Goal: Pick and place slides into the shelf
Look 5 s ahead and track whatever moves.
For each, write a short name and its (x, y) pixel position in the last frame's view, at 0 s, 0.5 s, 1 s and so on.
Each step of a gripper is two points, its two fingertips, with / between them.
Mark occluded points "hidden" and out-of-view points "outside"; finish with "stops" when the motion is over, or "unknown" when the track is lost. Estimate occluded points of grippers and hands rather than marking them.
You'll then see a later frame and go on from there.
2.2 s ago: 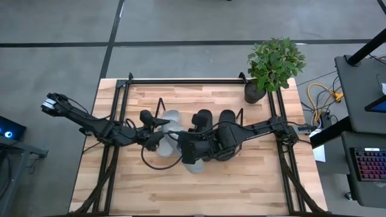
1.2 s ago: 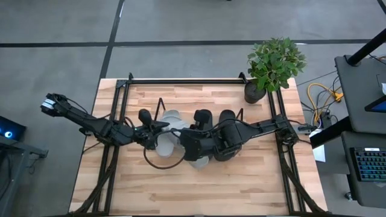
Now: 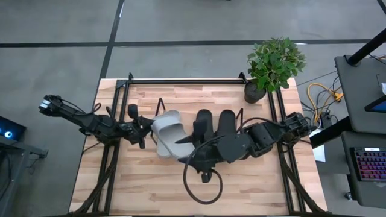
light grey slide sandal: (173, 138) (169, 124) (173, 128) (174, 128) (176, 126) (178, 121) (181, 117) (185, 122) (187, 127) stops
robot's left gripper: (159, 122)/(159, 123) (153, 113)/(154, 114) (157, 115)/(157, 116) (157, 116)/(158, 117) (157, 115)/(158, 116) (158, 115)/(158, 117) (148, 100)/(154, 111) (142, 96)/(150, 108) (139, 94)/(147, 105) stops
robot's right gripper: (178, 159)/(176, 144) (188, 165)/(186, 152) (187, 151)/(186, 142) (189, 146)/(189, 136) (189, 143)/(188, 135) (189, 139)/(188, 138) (194, 132)/(194, 130) (193, 138)/(194, 137) (192, 142)/(192, 141) (187, 139)/(188, 138) (187, 142)/(188, 141)

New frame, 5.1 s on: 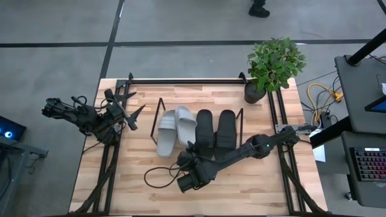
robot's right gripper: (188, 143)/(188, 141) (189, 142)/(190, 141) (187, 146)/(189, 142) (185, 152)/(188, 146) (182, 161)/(185, 154) (182, 167)/(185, 159) (182, 150)/(183, 144) (172, 166)/(170, 159) (174, 156)/(172, 152) (195, 137)/(195, 134) (197, 126)/(199, 119)

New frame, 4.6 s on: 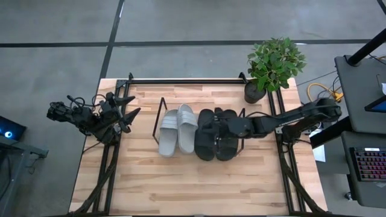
robot's right gripper: (197, 132)/(197, 129) (197, 126)/(199, 119) (191, 129)/(192, 122) (190, 128)/(191, 122) (190, 123)/(191, 119) (189, 120)/(189, 120) (188, 117)/(188, 116) (189, 119)/(189, 119) (191, 122)/(191, 122) (192, 124)/(192, 124) (188, 125)/(188, 125)

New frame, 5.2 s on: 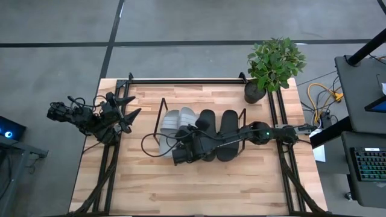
robot's right gripper: (189, 126)/(189, 126) (190, 125)/(190, 125) (190, 126)/(190, 126) (190, 128)/(190, 128) (189, 130)/(190, 128) (184, 134)/(188, 128) (185, 135)/(189, 129) (181, 128)/(181, 128) (182, 126)/(182, 126) (185, 128)/(185, 128) (187, 131)/(187, 131)

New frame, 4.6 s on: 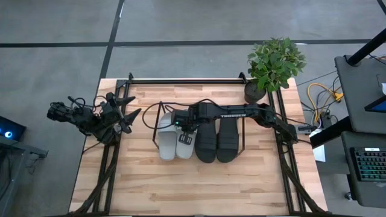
robot's right gripper: (185, 129)/(185, 129) (187, 131)/(187, 131) (182, 131)/(182, 131) (183, 140)/(183, 140) (186, 142)/(186, 142) (185, 142)/(185, 142) (176, 127)/(176, 127) (184, 111)/(184, 111) (189, 112)/(189, 112) (190, 113)/(190, 113) (181, 113)/(181, 113)

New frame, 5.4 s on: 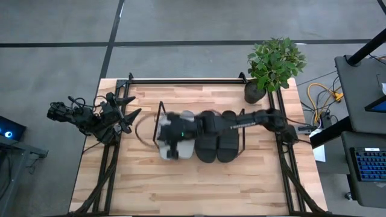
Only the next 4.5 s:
robot's left gripper: (137, 99)/(142, 109) (138, 99)/(143, 110) (138, 99)/(143, 110) (138, 99)/(144, 110) (139, 100)/(144, 111) (139, 100)/(144, 111) (139, 100)/(144, 111) (141, 101)/(146, 112) (146, 118)/(147, 127) (146, 129)/(146, 129)
robot's right gripper: (158, 137)/(158, 137) (167, 147)/(167, 147) (185, 146)/(185, 146) (197, 122)/(197, 122) (235, 120)/(235, 120) (244, 113)/(244, 113) (252, 114)/(252, 114) (246, 124)/(246, 124) (244, 127)/(244, 127) (244, 127)/(244, 127)

